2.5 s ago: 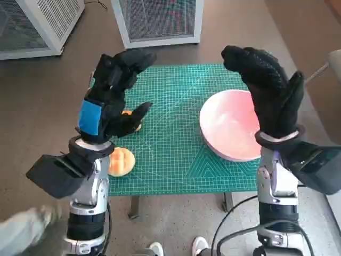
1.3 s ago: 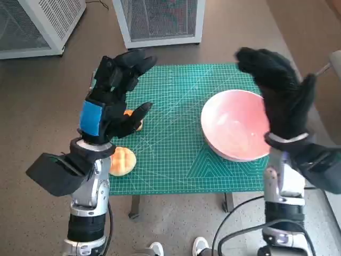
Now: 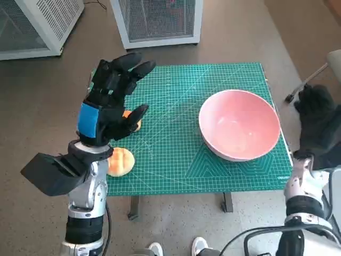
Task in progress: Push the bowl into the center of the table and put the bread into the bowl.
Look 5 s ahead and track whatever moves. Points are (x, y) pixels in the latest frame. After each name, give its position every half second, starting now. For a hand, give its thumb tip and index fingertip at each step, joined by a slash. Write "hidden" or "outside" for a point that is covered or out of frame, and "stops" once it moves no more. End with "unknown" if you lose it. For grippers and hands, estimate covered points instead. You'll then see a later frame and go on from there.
pink bowl: (240, 125) (235, 126) (229, 127) (211, 129) (192, 130) (183, 130) stops
left robot hand: (147, 106)/(154, 63) (144, 107)/(152, 65) (141, 109)/(149, 67) (135, 112)/(143, 71) (126, 115)/(133, 76) (123, 116)/(128, 76) (121, 116)/(127, 77) (120, 111)/(123, 72) (124, 106)/(116, 56) (126, 112)/(121, 63) (126, 120)/(128, 76)
right robot hand: (339, 107)/(319, 86) (320, 108)/(298, 95) (301, 109)/(277, 103) (282, 100)/(257, 94) (262, 92)/(237, 88) (250, 86)/(226, 84) (264, 69)/(236, 66) (285, 55)/(242, 41) (299, 78)/(230, 54) (301, 84)/(227, 59) (301, 86)/(227, 62)

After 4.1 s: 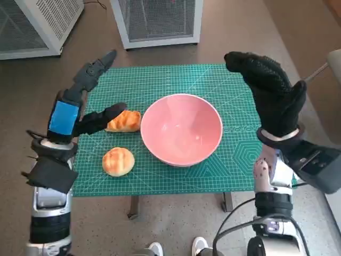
oblong bread roll: (121, 121) (121, 121) (121, 121) (121, 121) (121, 121) (121, 121) hidden (121, 121) (122, 122) (120, 123) (119, 107)
left robot hand: (125, 106)/(115, 52) (126, 114)/(122, 65) (126, 122)/(130, 79) (123, 129)/(131, 90) (114, 131)/(125, 97) (115, 132)/(125, 98) (120, 131)/(130, 100) (124, 133)/(133, 106) (125, 134)/(134, 110) (123, 134)/(131, 112) (121, 119)/(130, 94)
right robot hand: (302, 82)/(227, 57) (301, 84)/(227, 59) (300, 86)/(227, 62) (300, 88)/(227, 64) (301, 87)/(226, 64) (298, 89)/(223, 66) (293, 92)/(220, 70) (292, 94)/(220, 73) (292, 95)/(220, 74) stops

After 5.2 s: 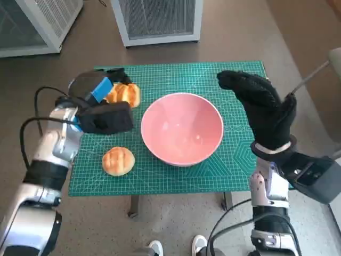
oblong bread roll: (119, 95) (146, 105) (169, 115) (177, 129) (180, 139) (183, 142) stops
left robot hand: (120, 109)/(131, 83) (141, 117)/(159, 91) (160, 126)/(184, 100) (166, 138)/(190, 112) (164, 143)/(189, 109) (151, 148)/(174, 105) (133, 155)/(153, 105) (119, 170)/(139, 119) (117, 175)/(137, 127) (118, 176)/(137, 132) (121, 175)/(139, 137)
right robot hand: (291, 95)/(220, 75) (291, 98)/(218, 78) (290, 100)/(218, 81) (292, 102)/(219, 81) (292, 103)/(219, 82) (291, 103)/(218, 82) stops

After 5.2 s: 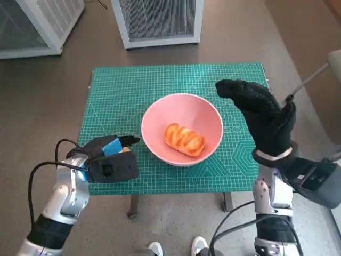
round bread bun: (119, 162) (113, 152) (109, 138) (123, 123) (148, 123) (173, 133) (168, 143) (169, 146) stops
left robot hand: (123, 174)/(140, 140) (118, 165)/(133, 142) (117, 152)/(129, 133) (130, 138)/(144, 119) (152, 138)/(169, 119) (173, 146)/(194, 126) (169, 144)/(196, 108) (168, 143)/(191, 98) (167, 132)/(177, 70) (163, 119)/(161, 45) (155, 114)/(153, 39)
right robot hand: (291, 103)/(218, 84) (290, 104)/(217, 86) (289, 105)/(216, 87) (288, 105)/(215, 87) (289, 105)/(216, 88) (290, 107)/(217, 89) (292, 106)/(218, 89) (292, 106)/(218, 88) (299, 100)/(222, 81) (310, 92)/(226, 66) (312, 87)/(226, 57)

